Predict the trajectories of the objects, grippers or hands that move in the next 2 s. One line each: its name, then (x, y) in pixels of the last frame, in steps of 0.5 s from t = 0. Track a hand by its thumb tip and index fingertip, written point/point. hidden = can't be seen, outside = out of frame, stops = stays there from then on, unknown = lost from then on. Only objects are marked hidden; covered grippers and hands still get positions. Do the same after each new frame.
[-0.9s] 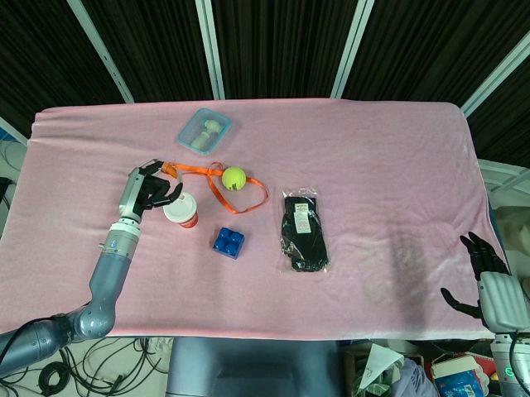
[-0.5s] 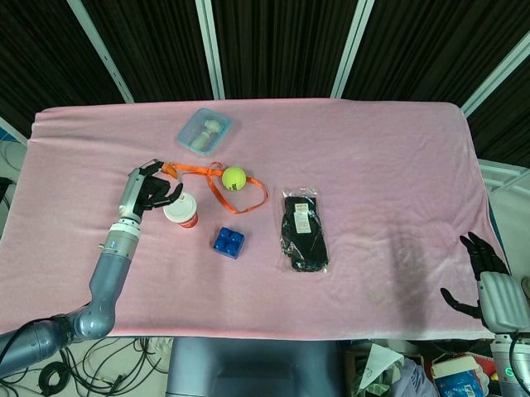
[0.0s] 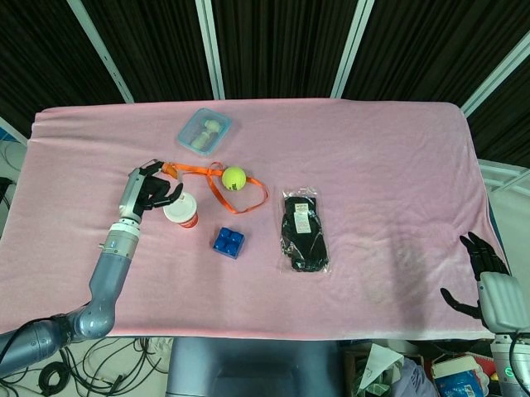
left robot hand: (181, 184)/(162, 163) (183, 184)/(164, 163) (187, 189)/(164, 164) stops

